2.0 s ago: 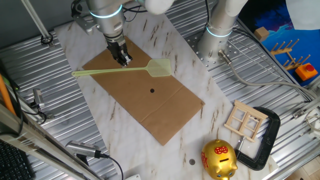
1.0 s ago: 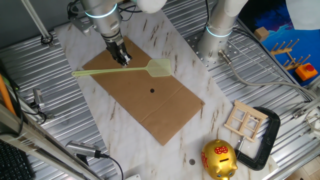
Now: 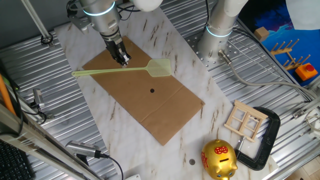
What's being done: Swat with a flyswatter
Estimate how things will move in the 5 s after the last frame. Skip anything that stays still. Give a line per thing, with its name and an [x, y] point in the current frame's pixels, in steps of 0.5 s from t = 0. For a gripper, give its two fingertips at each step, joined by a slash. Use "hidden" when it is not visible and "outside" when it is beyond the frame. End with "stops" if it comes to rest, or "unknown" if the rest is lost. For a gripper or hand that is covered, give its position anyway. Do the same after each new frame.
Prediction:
gripper: [124, 67]/[124, 67] [124, 67]/[124, 67] [123, 66]/[123, 66] [113, 61]/[113, 61] [106, 62]/[106, 62] [106, 62]/[106, 62] [105, 63]/[105, 63] [98, 68]/[97, 64] [93, 75]/[92, 67] [95, 75]/[94, 68] [99, 73]/[99, 67]

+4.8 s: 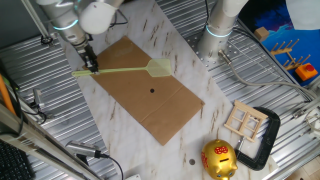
light green flyswatter: [126, 69] [126, 69] [126, 69] [126, 69] [126, 69] [126, 69] [126, 67] [123, 67] [121, 70] [124, 75] [128, 77]
gripper: [99, 73]/[98, 68] [98, 73]/[97, 67] [99, 72]/[98, 66] [98, 73]/[97, 67] [98, 75]/[97, 70] [98, 75]/[98, 69] [98, 72]/[98, 70] [95, 73]/[94, 71] [91, 77]/[91, 74] [95, 82]/[95, 80] [100, 85]/[99, 83]

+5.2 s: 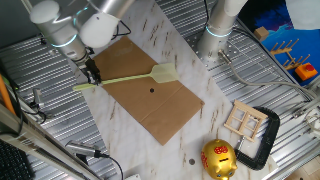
light green flyswatter: [130, 78] [133, 80] [133, 80] [131, 78] [130, 77] [131, 77] [130, 75] [129, 77] [128, 86] [124, 88] [121, 90]
gripper: [102, 85]/[101, 83] [104, 86]/[104, 84] [104, 87]/[103, 85] [103, 85]/[103, 83] [102, 84]/[101, 81] [102, 83]/[102, 81] [102, 83]/[101, 81] [101, 85]/[101, 83] [99, 92]/[99, 90] [95, 95]/[95, 92] [91, 96]/[90, 94]

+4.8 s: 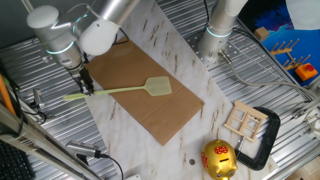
light green flyswatter: [122, 89] [118, 91] [117, 91] [116, 91] [115, 93] [115, 95] [115, 91] [116, 84] [117, 81] [120, 79] [122, 78]
gripper: [93, 96]/[92, 93] [89, 97]/[89, 94] [88, 98]/[87, 96] [87, 98]/[87, 96] [87, 99]/[87, 97] [85, 102]/[85, 100] [85, 101]/[85, 99] [86, 93]/[86, 91] [93, 85]/[92, 83] stops

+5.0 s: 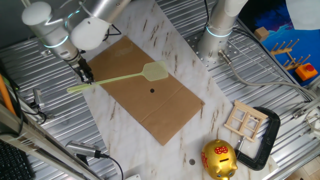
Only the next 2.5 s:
gripper: [93, 83]/[93, 81] [95, 87]/[93, 82] [96, 93]/[94, 90] [95, 92]/[95, 92] [93, 86]/[93, 86] [90, 72]/[90, 72]

